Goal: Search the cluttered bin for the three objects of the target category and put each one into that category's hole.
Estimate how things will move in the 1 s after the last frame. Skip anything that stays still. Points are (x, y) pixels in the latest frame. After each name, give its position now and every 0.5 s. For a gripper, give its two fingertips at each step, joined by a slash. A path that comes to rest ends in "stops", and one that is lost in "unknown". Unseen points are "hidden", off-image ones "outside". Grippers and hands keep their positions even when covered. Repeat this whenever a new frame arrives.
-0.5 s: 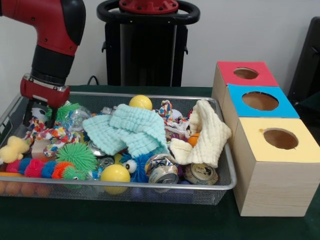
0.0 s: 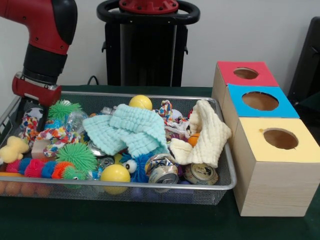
gripper: (35, 129)/(18, 123) (32, 129)/(15, 124) (40, 139)/(22, 135)

